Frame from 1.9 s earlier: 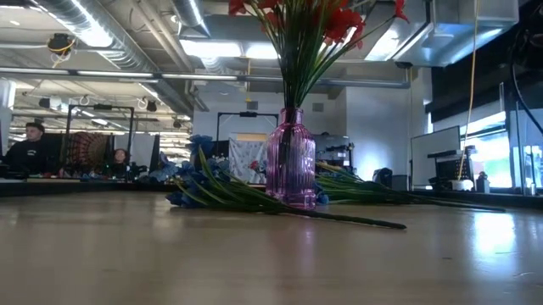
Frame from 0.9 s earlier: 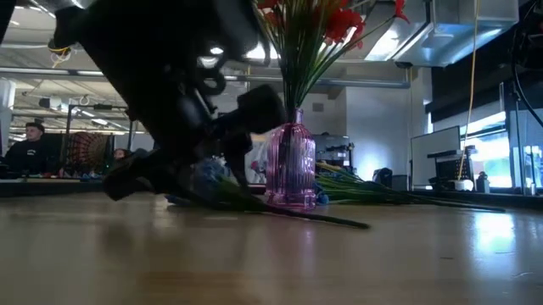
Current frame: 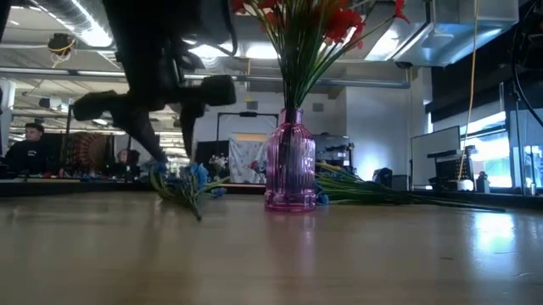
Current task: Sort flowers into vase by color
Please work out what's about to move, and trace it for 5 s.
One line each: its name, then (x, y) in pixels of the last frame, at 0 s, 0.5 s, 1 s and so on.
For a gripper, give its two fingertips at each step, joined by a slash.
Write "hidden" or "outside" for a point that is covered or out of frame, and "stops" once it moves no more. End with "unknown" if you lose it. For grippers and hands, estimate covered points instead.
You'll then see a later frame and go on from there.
blue flower bunch: (187, 186) (197, 186) (169, 134) (140, 25) hidden hidden hidden hidden hidden hidden hidden
robot's left gripper: (163, 159)/(189, 156) (193, 207)/(214, 202) (192, 134)/(193, 133) (122, 13)/(122, 12) outside outside outside outside stops

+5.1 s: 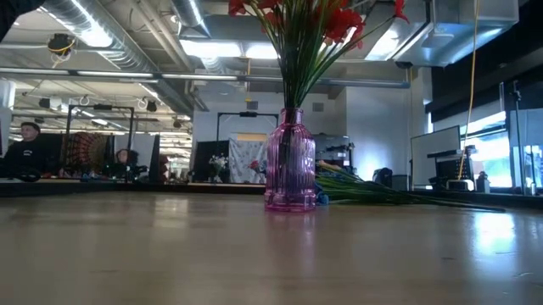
blue flower bunch: (361, 188) (361, 188) (361, 188) (361, 188) (361, 188) (361, 188) (361, 188) (361, 188) (354, 183) (351, 178) (367, 186)
blue flower bunch: (348, 189) (348, 189) (348, 189) (348, 189) (348, 189) (348, 189) (348, 189) (348, 189) (341, 184) (333, 180) (339, 188)
robot's right gripper: outside outside outside outside outside outside (351, 80)/(362, 84) (387, 164)/(392, 163) (380, 201)/(384, 198) (369, 147)/(372, 149) (419, 169)/(429, 170)

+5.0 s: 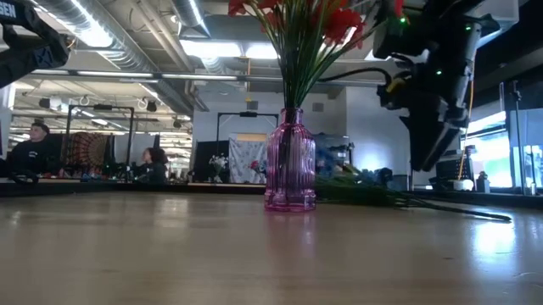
blue flower bunch: (367, 186) (370, 187) (361, 147) (362, 104) (365, 87) (368, 55) (301, 61) (272, 110) (254, 169) (250, 180) (250, 180)
blue flower bunch: (339, 188) (341, 189) (329, 123) (324, 71) (325, 51) (339, 17) (277, 15) (233, 82) (197, 165) (190, 182) (190, 182)
red flower bunch: (304, 51) (304, 51) (302, 51) (293, 47) stops
robot's left gripper: outside outside outside outside outside outside outside outside (173, 33)/(173, 22) (195, 104)/(196, 99) (194, 147)/(197, 147)
robot's right gripper: (419, 169)/(429, 170) (436, 210)/(439, 206) (406, 141)/(406, 141) (374, 73)/(375, 72) (388, 88)/(389, 88) (388, 53)/(388, 53) (314, 51)/(314, 52) (286, 130)/(287, 131) (278, 122)/(283, 132) (344, 164)/(340, 171) (359, 212)/(357, 212)

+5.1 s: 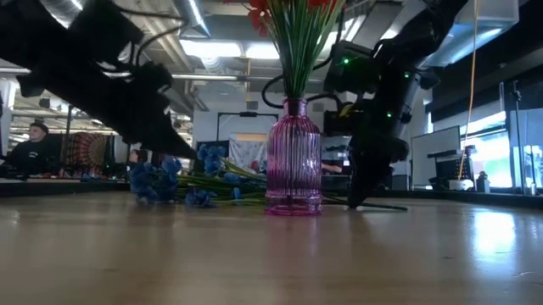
blue flower bunch: (250, 180) (312, 184) (332, 124) hidden hidden hidden hidden hidden hidden hidden hidden
robot's left gripper: (194, 154)/(197, 155) (181, 187)/(185, 190) (179, 183)/(182, 186) (188, 103)/(190, 100) outside outside outside outside outside outside outside
robot's right gripper: (359, 213)/(357, 211) (420, 203)/(418, 202) (423, 147)/(422, 147) (346, 52)/(346, 52) outside outside outside outside outside outside outside

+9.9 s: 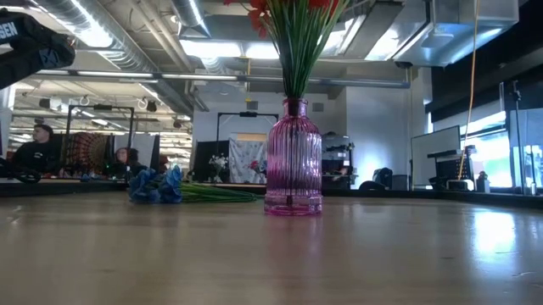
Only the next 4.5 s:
robot's left gripper: outside outside outside outside outside outside outside outside outside (111, 15)/(109, 8)
robot's right gripper: outside outside outside outside outside outside outside outside outside (251, 46)/(264, 57)

